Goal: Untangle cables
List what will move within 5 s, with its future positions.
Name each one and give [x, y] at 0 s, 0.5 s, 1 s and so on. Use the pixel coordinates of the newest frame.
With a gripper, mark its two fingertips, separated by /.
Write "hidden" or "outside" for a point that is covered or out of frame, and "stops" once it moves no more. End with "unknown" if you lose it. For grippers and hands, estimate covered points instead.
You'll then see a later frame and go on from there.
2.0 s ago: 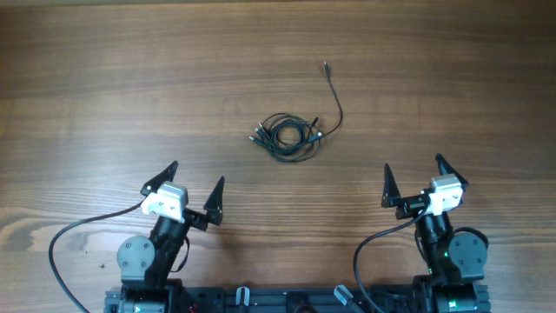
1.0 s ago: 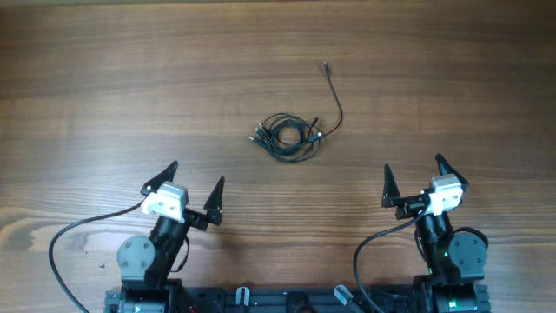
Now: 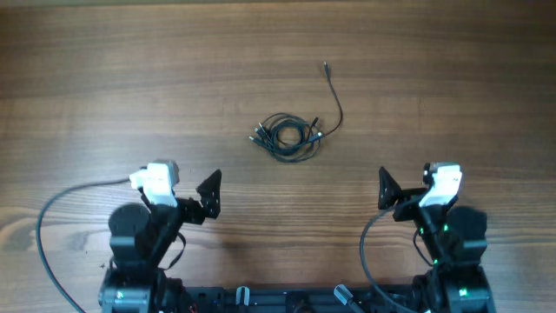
thick black cable: [288, 137] [288, 137] [288, 137] [288, 137] [289, 140] [284, 145] [278, 149] [272, 152] [266, 156] [238, 153] [274, 153]
thin kinked black cable: [308, 125] [308, 125] [308, 125] [308, 125] [309, 125] [307, 127] [309, 135] [313, 145] [316, 155] [303, 167] [319, 170]
thin smooth black cable: [286, 136] [286, 136] [286, 136] [286, 136] [286, 139] [282, 144] [281, 148] [282, 151] [282, 154] [255, 153] [275, 158]
robot's left gripper: [178, 167]/[219, 172] [188, 145]/[226, 141] [246, 131]/[279, 133] [281, 143]/[305, 158] [294, 150]/[294, 150] [254, 130]/[274, 132] [274, 143]/[275, 143] [295, 122]/[296, 122] [253, 138]/[253, 137] [208, 135]/[208, 135] [274, 138]/[274, 138]
robot's right gripper: [382, 169]/[424, 166] [360, 159]/[396, 159] [359, 150]/[393, 156] [370, 155]/[407, 165] [370, 155]/[407, 165] [372, 156]/[409, 166] [372, 156]/[409, 166] [337, 142]/[357, 144] [380, 168]/[387, 171] [404, 156]/[418, 166] [300, 155]/[307, 154]

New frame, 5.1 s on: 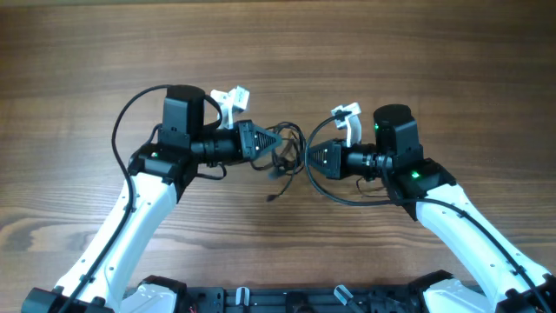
thick black cable: [285, 153] [287, 151] [282, 155] [282, 157] [283, 163] [276, 162] [257, 159] [270, 157] [296, 155] [298, 155] [312, 147]
thin kinked black cable: [323, 170] [326, 170] [326, 172] [340, 184] [341, 189] [335, 189] [322, 189] [336, 190] [363, 193] [365, 193] [372, 181]
thin smooth black cable: [281, 159] [286, 157] [281, 162] [279, 165] [277, 169] [266, 168] [249, 166] [265, 165] [295, 164] [298, 163] [305, 165]
robot's left gripper: [280, 140]/[280, 140] [256, 162]/[270, 156] [267, 149]/[267, 149] [262, 168]/[262, 168] [277, 155]/[278, 155] [286, 145]/[286, 145] [259, 134]/[259, 134] [272, 153]/[274, 152] [256, 153]/[278, 148] [280, 165]/[301, 166] [238, 155]/[238, 155]
robot's right gripper: [303, 154]/[304, 154] [307, 151]/[307, 152] [299, 160]/[299, 160] [304, 154]/[315, 157] [315, 156]/[322, 158] [284, 147]/[292, 148] [319, 161]/[321, 161] [296, 164]/[312, 166] [314, 145]/[339, 142] [321, 147]/[322, 147] [354, 149]/[354, 149]

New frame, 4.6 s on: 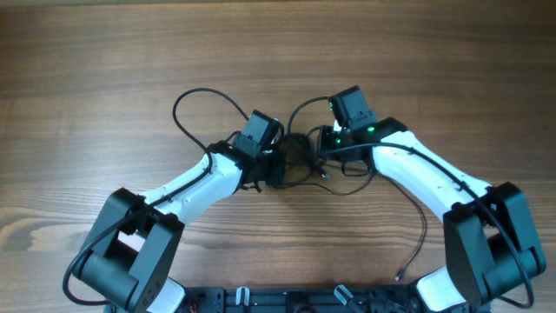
thick black cable: [297, 155] [317, 145] [330, 139] [329, 143] [327, 141] [305, 142] [289, 146] [302, 146] [314, 145] [305, 138] [305, 137]
thin kinked black cable: [365, 193] [375, 176] [379, 163] [374, 163] [374, 163] [353, 164] [334, 167] [337, 167] [341, 168] [351, 167] [352, 167]
thin smooth black cable: [298, 163] [307, 165] [314, 168] [316, 169] [320, 167] [307, 165] [291, 165] [291, 161] [291, 158] [296, 155] [298, 155]
robot's left gripper: [278, 166]/[278, 166] [228, 143]/[228, 143] [237, 147]/[267, 138] [284, 143]/[300, 132] [298, 147]/[312, 117] [274, 138]/[274, 138] [238, 133]/[238, 133] [287, 135]/[287, 135] [287, 144]/[286, 144] [274, 149]/[290, 144] [263, 133]/[281, 129]
robot's right gripper: [325, 147]/[325, 147] [355, 144]/[355, 144] [332, 129]/[332, 129] [320, 134]/[320, 134] [320, 131]/[320, 130] [326, 136]/[326, 136] [387, 151]/[394, 154] [312, 159]/[326, 154] [356, 154]/[371, 161] [338, 147]/[361, 152] [335, 149]/[359, 153]

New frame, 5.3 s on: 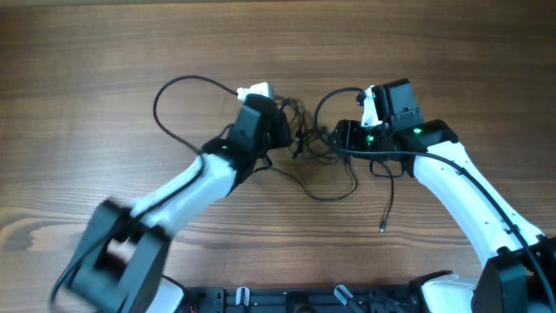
thick black cable: [306, 136] [326, 147] [337, 162] [336, 155] [310, 154] [308, 158] [312, 150] [314, 143] [313, 144] [307, 148] [311, 158]
thin kinked black cable: [352, 167] [357, 179] [366, 196] [362, 200] [332, 190] [324, 187] [360, 178] [387, 172] [386, 172] [381, 175] [375, 181]
thin smooth black cable: [299, 155] [318, 153] [327, 166] [331, 162] [292, 153] [275, 156] [250, 155] [235, 161] [239, 181] [240, 182] [247, 188]
robot's left gripper: [284, 122]/[284, 122] [313, 136]/[313, 136] [256, 153]/[259, 152] [244, 151]/[260, 143] [261, 150]/[270, 148] [201, 155]/[201, 155] [166, 138]/[166, 138] [184, 135]/[186, 132] [246, 167]/[262, 160] [246, 168]/[271, 158] [280, 149]/[305, 141]
robot's right gripper: [329, 140]/[352, 145] [318, 137]/[322, 137] [369, 148]/[369, 148] [322, 114]/[322, 113] [311, 121]/[311, 121] [353, 132]/[354, 132] [390, 127]/[397, 129] [364, 140]/[376, 141] [373, 130]/[378, 131] [317, 138]/[317, 138] [314, 157]/[314, 157]

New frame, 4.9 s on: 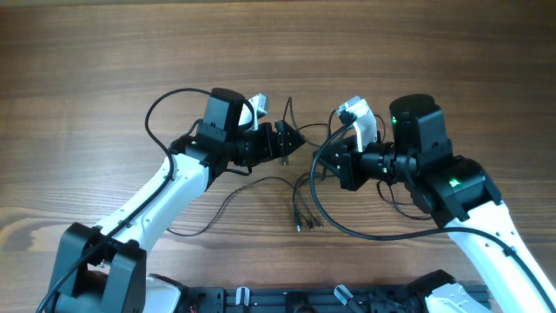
thick black cable: [311, 158] [311, 158] [311, 156] [311, 155] [309, 154] [307, 153] [317, 131] [362, 91] [424, 97] [475, 134] [471, 146]
robot's left gripper: [279, 148]/[304, 140] [292, 170]/[313, 167] [313, 163]/[337, 168] [293, 160]/[293, 160] [289, 160]/[317, 163] [298, 149]/[314, 152] [226, 159]/[226, 159] [210, 166]/[210, 166] stops
robot's right gripper: [315, 155]/[316, 155] [327, 148]/[328, 148] [311, 143]/[311, 143] [336, 147]/[337, 147] [320, 143]/[320, 143] [302, 151]/[302, 151] [378, 148]/[378, 148] [428, 26]/[428, 26] outside outside [498, 96]/[523, 130]

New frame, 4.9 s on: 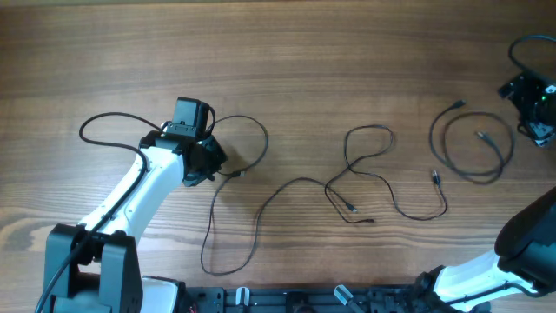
thin kinked black cable: [382, 177] [382, 177] [387, 191] [419, 88] [498, 127] stops
thin smooth black cable: [255, 195] [255, 195] [255, 195] [255, 195] [256, 197] [262, 207] [261, 202] [261, 197] [264, 171] [266, 145] [266, 133]
robot's left gripper: [214, 165]/[214, 165] [214, 162]/[214, 162] [214, 164]/[214, 163] [214, 166]/[214, 166] [216, 162]/[216, 162] [268, 172]/[288, 175] [179, 164]/[202, 153] [178, 170]/[204, 156] [178, 184]/[203, 170] stops
robot's right gripper: [503, 89]/[528, 123] [390, 127]/[421, 144] [367, 181]/[370, 182] [493, 29]/[494, 29] [526, 71]/[535, 78] [351, 139]/[365, 140] [252, 184]/[286, 183] [253, 207]/[278, 211] [245, 220]/[263, 223] [282, 120]/[282, 120] [279, 94]/[281, 93]

